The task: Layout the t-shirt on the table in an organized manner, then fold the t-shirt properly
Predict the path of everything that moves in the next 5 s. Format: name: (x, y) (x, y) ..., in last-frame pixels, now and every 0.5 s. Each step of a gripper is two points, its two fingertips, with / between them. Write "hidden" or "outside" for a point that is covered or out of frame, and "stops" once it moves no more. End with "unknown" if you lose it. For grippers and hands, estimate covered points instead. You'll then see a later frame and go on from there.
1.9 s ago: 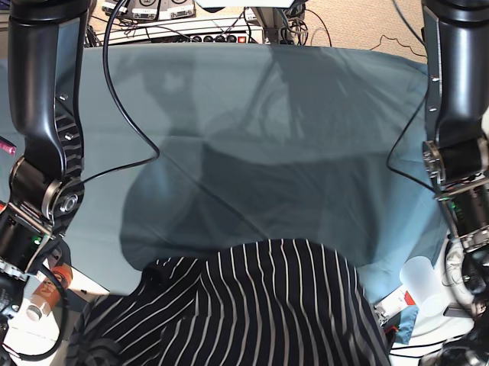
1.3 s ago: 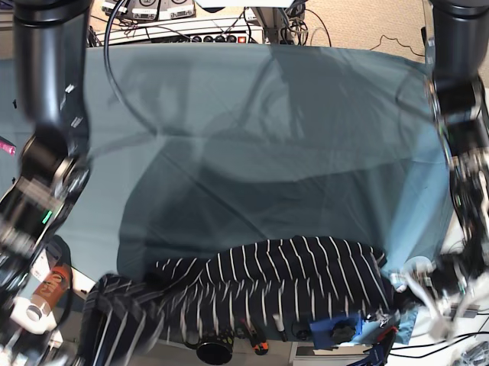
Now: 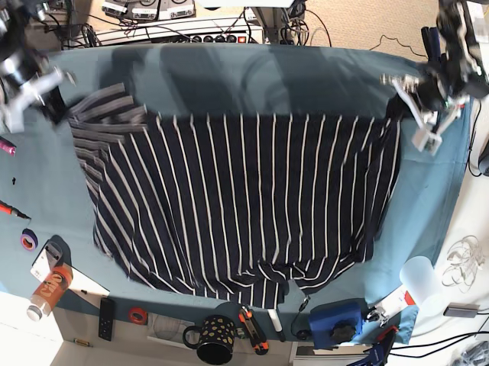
navy striped t-shirt: (235, 198) (238, 168) (241, 153) (244, 148) (246, 146) (246, 146) (246, 146) (245, 145) (241, 144) (237, 143) (232, 142)
robot's left gripper: (393, 119)/(391, 118) (401, 73)/(400, 73) (405, 43)/(403, 42) (415, 47)/(413, 47) (431, 58)/(407, 49) (439, 99)/(414, 90) (436, 120)/(411, 109) (443, 135)/(417, 127) (443, 136)/(417, 128) stops
robot's right gripper: (66, 110)/(65, 111) (56, 73)/(55, 74) (55, 47)/(54, 48) (55, 34)/(54, 34) (54, 36)/(49, 37) (39, 71)/(23, 74) (19, 113)/(4, 113) (62, 145)/(50, 145) (100, 141)/(88, 145) (91, 141)/(90, 141) (49, 112)/(49, 111)

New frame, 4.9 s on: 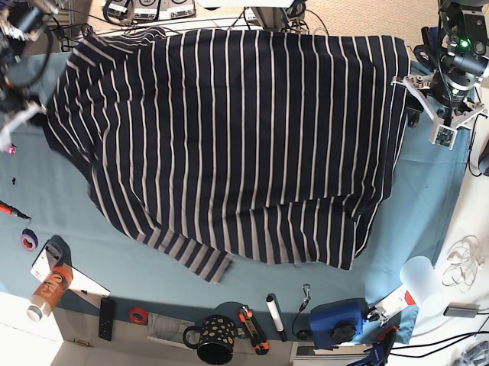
navy striped t-shirt: (233, 143) (229, 141) (228, 140) (228, 140) (228, 140) (228, 140) (228, 140) (225, 140) (217, 141) (200, 142) (200, 142)
robot's left gripper: (440, 137)/(414, 130) (439, 139)/(414, 131) (439, 139)/(414, 131) (439, 140)/(413, 132) (439, 140)/(413, 133) (440, 145)/(414, 137) (440, 145)/(414, 137) (440, 145)/(414, 138) (440, 146)/(414, 139) (440, 146)/(414, 139) (419, 174)/(394, 163)
robot's right gripper: (50, 119)/(49, 119) (42, 102)/(41, 102) (9, 152)/(0, 148) (75, 199)/(64, 199) (125, 186)/(114, 187) (104, 212)/(91, 214) (103, 187)/(91, 188) (94, 188)/(92, 188) (47, 203)/(45, 203) (30, 187)/(28, 187) (19, 188)/(13, 185)

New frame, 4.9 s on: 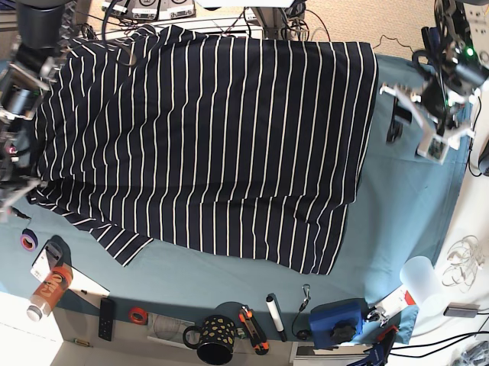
navy striped t-shirt: (200, 142) (200, 142) (200, 142) (200, 142) (207, 146) (217, 154) stops
robot's left gripper: (417, 161)/(392, 149) (366, 205)/(343, 191) (341, 248)/(322, 239) (347, 244)/(328, 238) (349, 255)/(348, 255) (374, 295)/(361, 293) (379, 279)/(358, 275) (405, 242)/(385, 238) (464, 179)/(449, 177) (485, 149)/(472, 148) (485, 148)/(471, 147)
robot's right gripper: (29, 182)/(23, 180) (15, 190)/(8, 187) (19, 191)/(11, 187) (19, 192)/(11, 187) (19, 191)/(11, 187) (19, 191)/(11, 187) (26, 206)/(18, 202) (36, 208)/(30, 205) (11, 145)/(8, 141) (55, 70)/(53, 66) (74, 62)/(70, 59)

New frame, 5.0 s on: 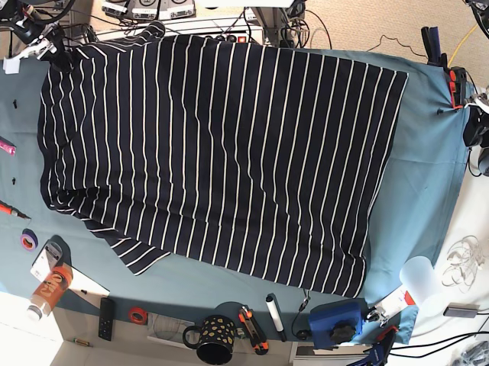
robot's left gripper: (485, 148)/(471, 147) (484, 148)/(470, 147) (481, 142)/(467, 140) (480, 140)/(466, 138) (481, 141)/(467, 139) (481, 141)/(466, 139) (467, 135)/(454, 132) (464, 124)/(451, 120) stops
robot's right gripper: (74, 62)/(70, 59) (62, 90)/(61, 89) (38, 115)/(37, 114) (39, 93)/(30, 90) (57, 58)/(47, 55) (91, 72)/(79, 72) (94, 67)/(82, 67) (62, 48)/(51, 45) (72, 54)/(65, 50) (68, 73)/(61, 70) (69, 68)/(61, 66)

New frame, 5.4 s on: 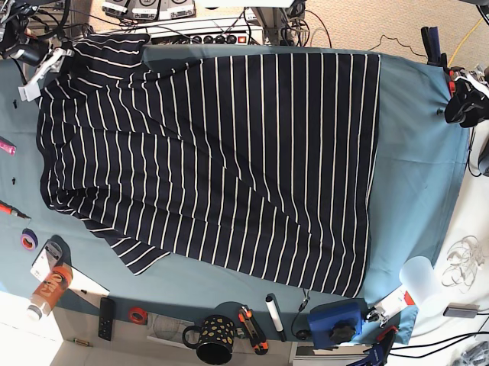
navy striped t-shirt: (214, 160) (214, 160) (214, 160) (214, 160) (215, 160) (216, 161) (219, 166) (215, 182) (214, 194) (214, 201) (215, 202)
robot's left gripper: (465, 127)/(451, 123) (385, 101)/(373, 95) (392, 87)/(376, 84) (368, 80)/(355, 77) (349, 73)/(348, 73) (381, 90)/(380, 89) (406, 96)/(405, 96) (389, 128)/(388, 128) (376, 178)/(375, 177) (375, 207)/(374, 207) (375, 214)/(374, 214)
robot's right gripper: (94, 61)/(84, 61) (91, 63)/(82, 62) (87, 65)/(77, 64) (85, 70)/(76, 70) (80, 70)/(79, 70) (73, 84)/(73, 84) (30, 93)/(30, 92) (51, 117)/(50, 117) (58, 162)/(57, 162) (59, 182)/(58, 182) (67, 185)/(64, 184)

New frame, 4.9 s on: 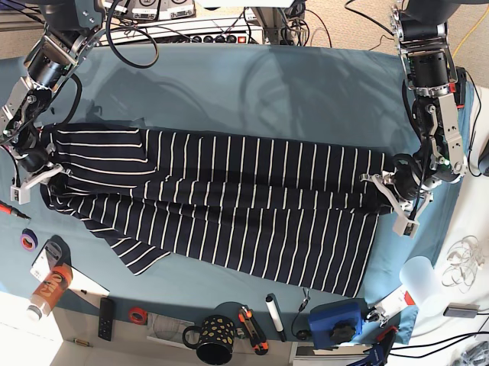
navy striped t-shirt: (215, 202) (215, 202) (215, 202) (215, 202) (215, 202) (215, 202) (215, 202) (215, 202) (216, 197) (218, 172) (221, 154)
robot's left gripper: (374, 214)/(374, 213) (384, 222)/(367, 219) (441, 239)/(424, 239) (464, 189)/(449, 189) (464, 189)/(448, 189) (442, 182)/(426, 181) (410, 173)/(394, 174) (392, 171)/(380, 174) (385, 161)/(384, 162) (392, 129)/(390, 129) (409, 98)/(408, 98)
robot's right gripper: (66, 185)/(65, 185) (61, 195)/(53, 191) (2, 201)/outside (16, 140)/(3, 134) (66, 139)/(56, 132) (71, 147)/(62, 141) (70, 147)/(62, 141) (71, 146)/(63, 141) (59, 136)/(58, 135) (49, 109)/(48, 108) (54, 76)/(54, 75)

